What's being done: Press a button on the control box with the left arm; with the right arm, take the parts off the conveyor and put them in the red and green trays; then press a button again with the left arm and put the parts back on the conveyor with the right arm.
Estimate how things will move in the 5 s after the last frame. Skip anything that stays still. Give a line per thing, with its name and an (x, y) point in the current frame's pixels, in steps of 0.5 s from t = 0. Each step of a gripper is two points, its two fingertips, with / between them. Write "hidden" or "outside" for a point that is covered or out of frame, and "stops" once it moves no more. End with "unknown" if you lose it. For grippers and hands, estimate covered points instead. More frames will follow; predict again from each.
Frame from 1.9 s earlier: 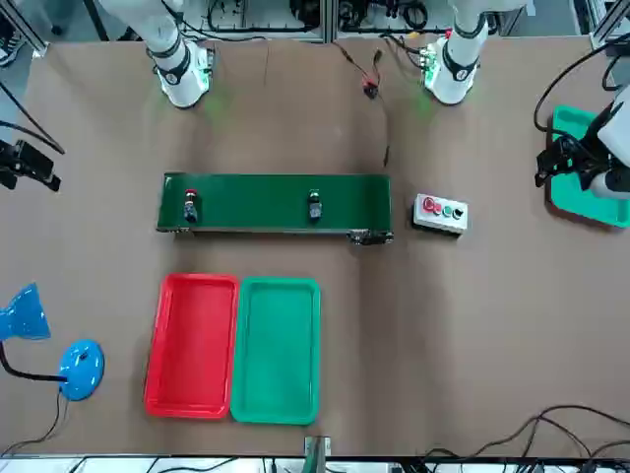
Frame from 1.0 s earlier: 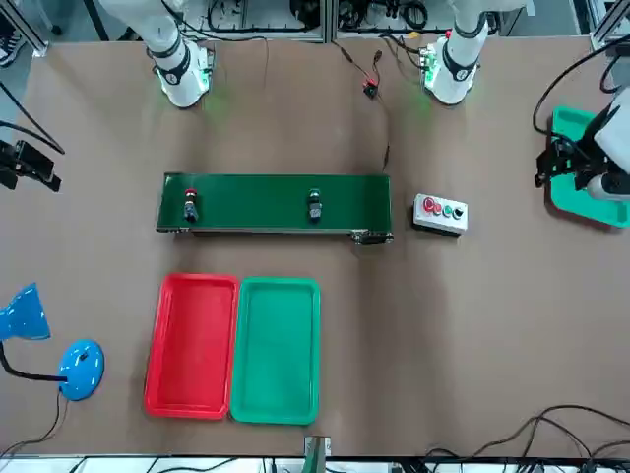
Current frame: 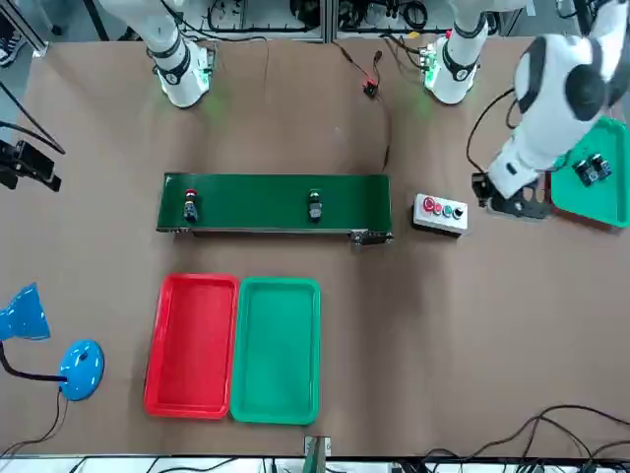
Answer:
left gripper: (56, 191)/(60, 180) (56, 191)/(60, 180) (56, 191)/(60, 180) (56, 191)/(60, 180) (56, 191)/(60, 180) (57, 191)/(61, 181) (59, 192)/(63, 181) (61, 192)/(65, 181) (68, 191)/(72, 180) (121, 196)/(123, 185) (153, 205)/(156, 192)
right gripper: (478, 199)/(482, 206) (455, 197)/(458, 203) (446, 199)/(449, 204) (442, 203)/(445, 207) (440, 206)/(443, 209) (438, 207)/(441, 210) (447, 205)/(450, 210) (485, 205)/(489, 213) (527, 194)/(531, 203) (550, 180)/(553, 188) (544, 178)/(547, 186)

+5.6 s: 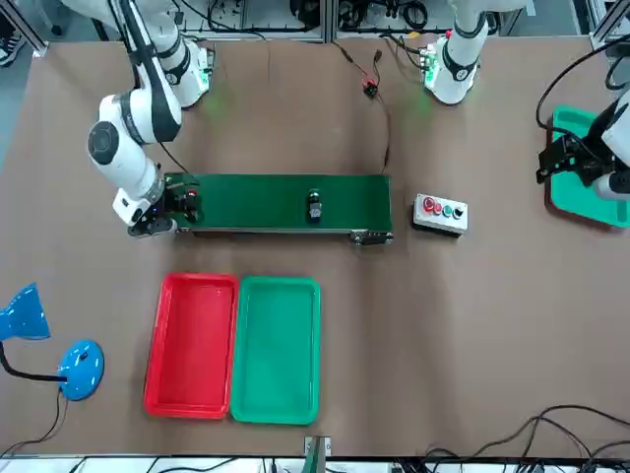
red-capped push button part: (190, 205) (190, 205) (190, 205) (190, 205) (190, 205) (184, 210) (175, 250) (169, 305) (171, 317) stops
left gripper: (191, 216)/(195, 201) (188, 212)/(202, 205) (184, 209)/(202, 203) (183, 208)/(200, 204) (184, 207)/(196, 205) (179, 212)/(191, 209) (170, 252)/(182, 249) (164, 307)/(177, 304) (165, 319)/(178, 317) (167, 322)/(180, 320) (166, 323)/(185, 321)

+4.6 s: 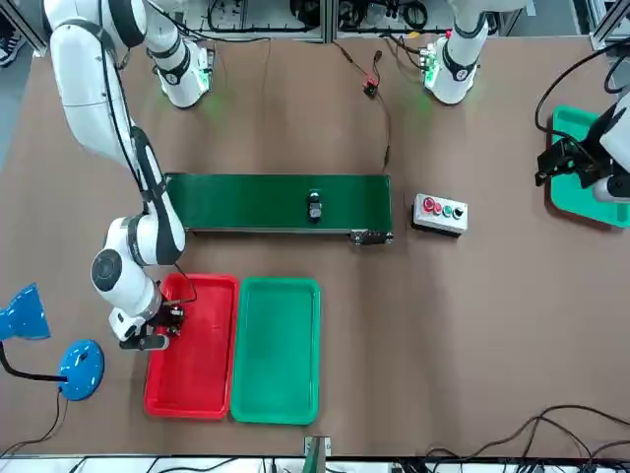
green-capped push button part: (314, 206) (314, 206) (314, 206) (314, 206) (314, 206) (314, 206) hidden hidden (317, 203) (290, 241) (274, 277)
left gripper: (167, 322)/(180, 320) (165, 323)/(186, 321) (207, 289)/(227, 287) (259, 246)/(278, 244) (301, 211)/(320, 210) (307, 208)/(328, 208) (309, 202)/(331, 202) (309, 203)/(326, 203) (311, 203)/(324, 203) (284, 240)/(298, 242) (268, 276)/(282, 278)

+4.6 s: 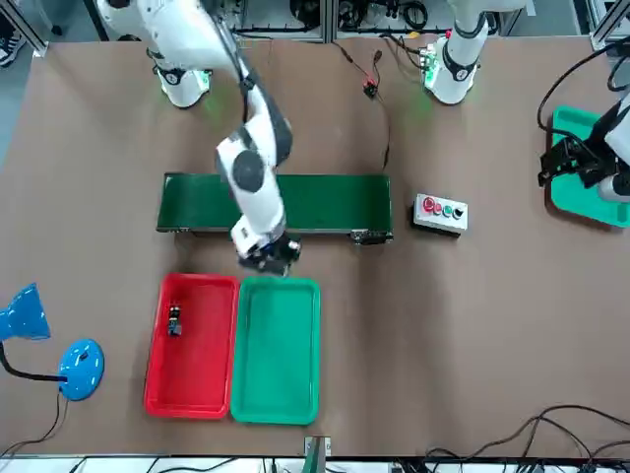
green-capped push button part: (283, 250) (272, 284) (262, 305) (258, 310) (256, 314) (255, 318) stops
left gripper: (278, 249)/(291, 251) (266, 283)/(280, 285) (257, 304)/(270, 307) (252, 309)/(266, 312) (250, 313)/(264, 316) (247, 318)/(264, 320) (242, 322)/(264, 324) (214, 327)/(234, 331) (160, 289)/(172, 282) (110, 241)/(115, 229) (70, 188)/(75, 178)

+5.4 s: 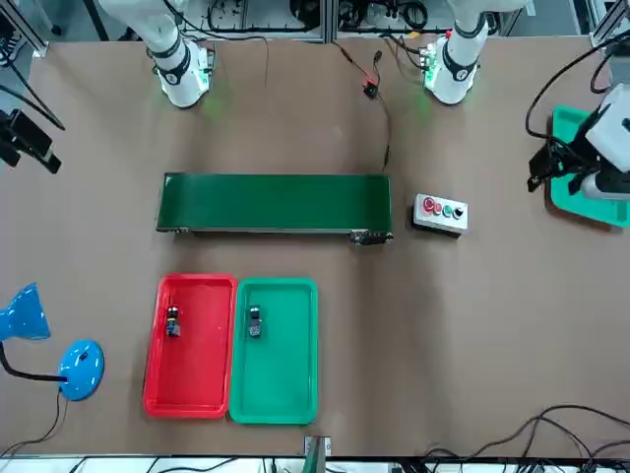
left gripper: (54, 173)/(60, 163) (55, 175)/(61, 164) (57, 175)/(62, 165) (56, 175)/(61, 165) (53, 175)/(59, 165) (54, 176)/(60, 165) (56, 176)/(62, 165) (71, 194)/(76, 182) (102, 237)/(107, 223) (134, 277)/(138, 263) (163, 303)/(171, 293)
right gripper: (528, 183)/(531, 192) (503, 178)/(506, 185) (479, 176)/(483, 182) (461, 184)/(464, 190) (451, 198)/(454, 203) (447, 205)/(450, 209) (446, 208)/(449, 211) (461, 201)/(464, 206) (496, 191)/(499, 198) (525, 178)/(528, 186) (529, 159)/(532, 168)

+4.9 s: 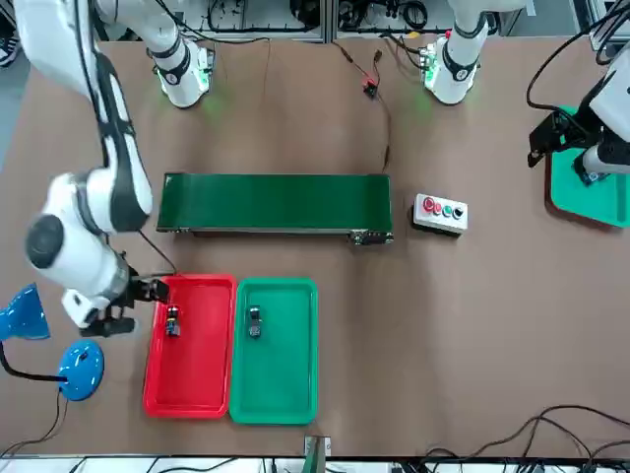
red-capped push button part: (173, 320) (173, 320) (173, 320) (173, 320) (173, 320) (173, 320) (175, 319) (176, 314) (168, 287) (162, 231) (165, 213)
left gripper: (161, 301)/(168, 290) (168, 314)/(183, 308) (168, 320)/(186, 315) (167, 324)/(187, 318) (167, 324)/(185, 319) (168, 323)/(182, 319) (169, 322)/(182, 318) (170, 317)/(183, 313) (162, 290)/(175, 288) (156, 234)/(169, 231) (159, 215)/(172, 212)
right gripper: (529, 159)/(532, 168) (529, 160)/(532, 169) (525, 164)/(527, 173) (525, 165)/(528, 174) (527, 168)/(530, 176) (529, 170)/(532, 179) stops

